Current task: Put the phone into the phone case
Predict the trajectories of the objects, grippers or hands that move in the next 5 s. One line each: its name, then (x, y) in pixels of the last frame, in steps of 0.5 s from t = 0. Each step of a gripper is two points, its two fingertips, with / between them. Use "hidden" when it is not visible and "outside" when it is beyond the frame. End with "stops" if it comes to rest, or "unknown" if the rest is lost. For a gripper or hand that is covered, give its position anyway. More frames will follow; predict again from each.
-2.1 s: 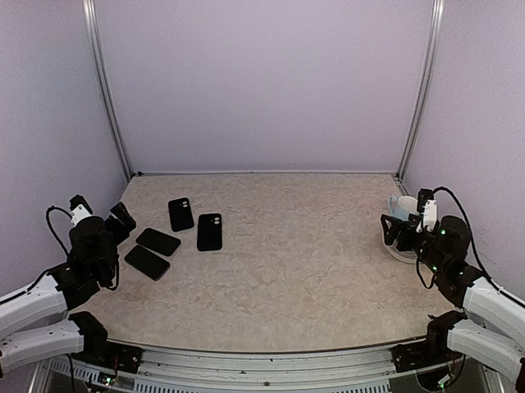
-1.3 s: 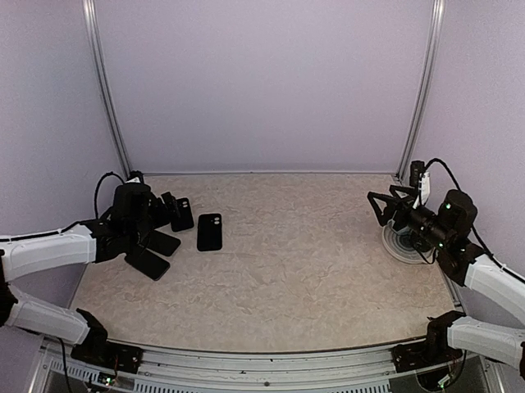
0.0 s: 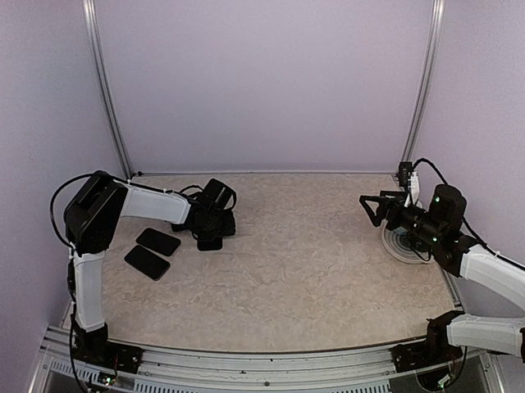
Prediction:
black phone: (158, 242) (158, 242) (158, 242) (158, 242) (158, 242) (158, 242) (162, 242) (180, 240) (202, 236) (207, 235) (206, 237)
black phone case: (209, 232) (237, 246) (262, 253) (277, 256) (285, 257) stops
robot's left gripper: (221, 232)/(232, 229) (236, 240)/(236, 240) (294, 253)/(295, 253) (287, 252)/(305, 244) (143, 201)/(161, 182) (126, 236)/(145, 218) (134, 238)/(150, 226) (155, 239)/(169, 231) (183, 234)/(197, 228) (200, 203)/(220, 201) (208, 218)/(220, 219)
robot's right gripper: (361, 198)/(380, 193) (366, 195)/(386, 190) (374, 194)/(394, 189) (372, 200)/(392, 195) (350, 207)/(369, 200) (350, 203)/(368, 196) (351, 198)/(369, 191) (347, 200)/(366, 193) (304, 216)/(323, 206) stops

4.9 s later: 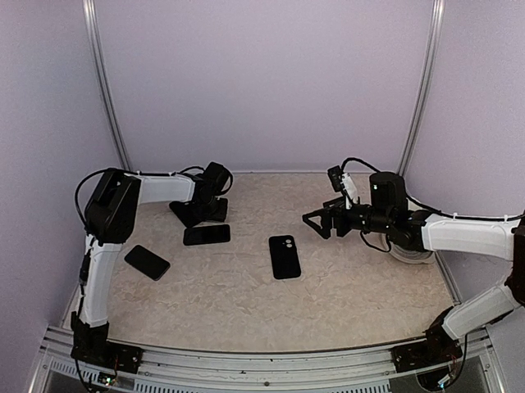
black phone: (207, 235) (204, 243) (196, 254) (194, 255) (194, 255) (209, 265) (228, 278) (230, 281) (231, 282) (231, 282) (240, 278)
robot's left gripper: (208, 215)/(221, 216) (207, 232)/(219, 233) (211, 248)/(225, 250) (163, 224)/(183, 220) (172, 238)/(188, 234) (194, 247)/(210, 245) (212, 261)/(228, 259) (184, 249)/(206, 242) (169, 238)/(191, 228) stops
robot's right gripper: (303, 218)/(324, 206) (304, 217)/(325, 205) (305, 218)/(325, 206) (271, 231)/(294, 217) (251, 247)/(273, 230) (242, 254)/(264, 235) (223, 288)/(243, 262) (225, 292)/(245, 266) (221, 297)/(241, 274) (226, 291)/(241, 276) (234, 291)/(250, 275)

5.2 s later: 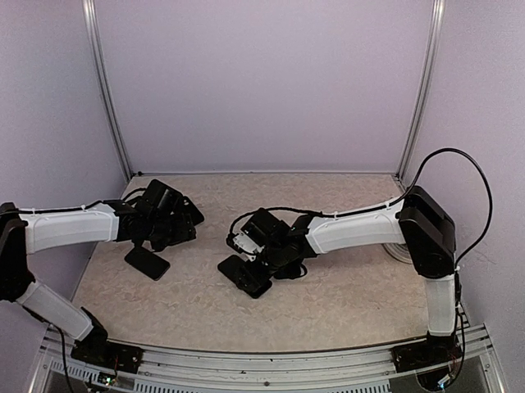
black phone: (244, 276) (253, 265) (263, 236) (272, 235) (278, 238) (277, 237) (275, 234) (269, 202) (272, 160) (283, 172) (285, 178)
robot's left gripper: (172, 239)/(195, 231) (184, 231)/(207, 224) (186, 226)/(209, 219) (226, 203)/(250, 191) (251, 225)/(268, 214) (262, 230)/(269, 225) (268, 229)/(269, 228) (254, 183)/(255, 182) (248, 150)/(248, 149) (266, 167)/(266, 167) (266, 165)/(267, 166)
robot's right gripper: (239, 284)/(255, 270) (250, 269)/(263, 262) (264, 237)/(272, 231) (275, 245)/(288, 232) (278, 251)/(289, 233) (277, 251)/(288, 232) (275, 254)/(289, 231) (294, 200)/(313, 187) (304, 186)/(309, 172) (304, 178)/(304, 173) (304, 184)/(302, 176)

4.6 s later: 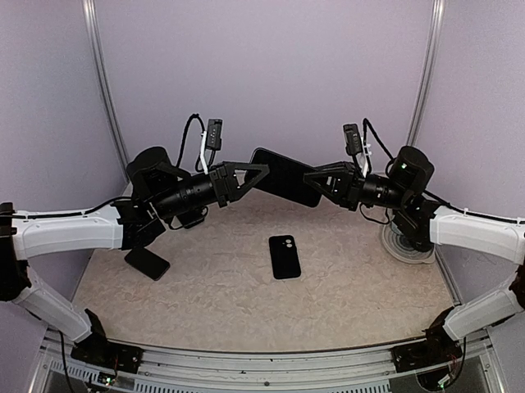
black phone: (285, 177) (285, 178) (290, 189) (295, 219) (286, 233) (284, 235) (276, 227) (268, 192) (262, 187) (263, 189) (266, 192)
robot's left gripper: (266, 167)/(267, 168) (266, 166)/(267, 166) (258, 171)/(272, 180) (249, 173)/(269, 197) (277, 219)/(282, 237) (278, 234)/(279, 236) (268, 229)/(269, 231) (263, 196)/(266, 198) (257, 191)/(260, 192) (258, 192)/(261, 194) (262, 196)/(264, 197)
robot's right gripper: (304, 178)/(304, 175) (303, 183)/(302, 178) (304, 191)/(304, 189) (312, 220)/(312, 218) (299, 231)/(298, 229) (297, 232)/(296, 229) (301, 206)/(315, 177) (272, 179)/(297, 176) (257, 180)/(280, 177) (252, 180)/(271, 176) (252, 184)/(267, 182)

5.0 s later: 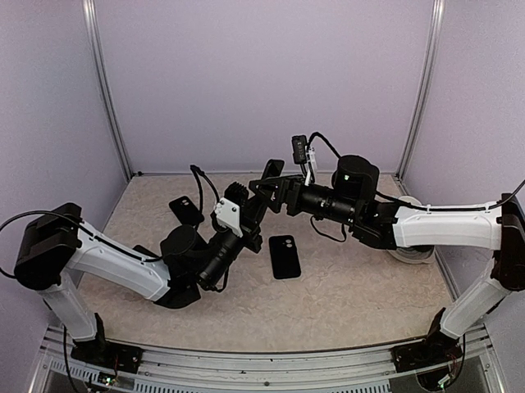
black phone: (266, 192) (275, 210) (284, 228) (289, 240) (292, 242) (310, 229) (326, 232) (321, 229) (319, 221) (305, 222) (302, 235)
black phone case: (285, 257) (285, 257) (285, 257) (288, 257) (295, 258) (299, 260) stops
robot's left gripper: (262, 196)/(264, 197) (247, 188)/(284, 205) (206, 186)/(240, 187) (208, 203)/(241, 205) (206, 208)/(239, 209) (255, 216)/(272, 218) (271, 250)/(283, 254) (275, 261)/(286, 267) (279, 272)/(289, 279) (252, 230)/(265, 230) (245, 236)/(258, 235)
robot's right gripper: (252, 184)/(267, 182) (261, 182)/(278, 181) (274, 220)/(295, 218) (274, 237)/(296, 232) (277, 245)/(299, 238) (301, 213)/(324, 209) (314, 227)/(335, 224) (306, 222)/(328, 219) (306, 219)/(327, 214) (285, 221)/(308, 214) (284, 247)/(307, 240)

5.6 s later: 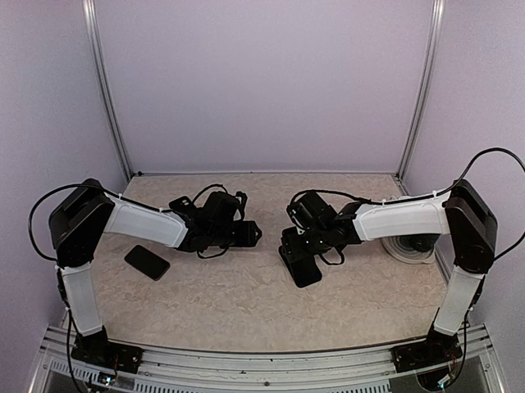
black phone: (299, 251) (299, 252) (299, 254) (301, 257) (302, 259) (303, 261) (304, 263) stops
robot's left gripper: (246, 234)/(260, 234) (246, 234)/(260, 234) (245, 234)/(259, 234) (245, 234)/(259, 234) (245, 234)/(259, 234) (246, 233)/(260, 233) (245, 233)/(260, 234) (245, 233)/(260, 234) (257, 233)/(274, 234) (268, 227)/(281, 227) (281, 240)/(290, 240)
robot's right gripper: (283, 252)/(306, 245) (285, 253)/(308, 245) (284, 255)/(307, 247) (288, 259)/(311, 250) (288, 260)/(311, 252) (287, 260)/(310, 253) (286, 265)/(311, 257) (284, 265)/(313, 256) (299, 240)/(325, 236) (331, 237)/(347, 239) (315, 241)/(326, 242)

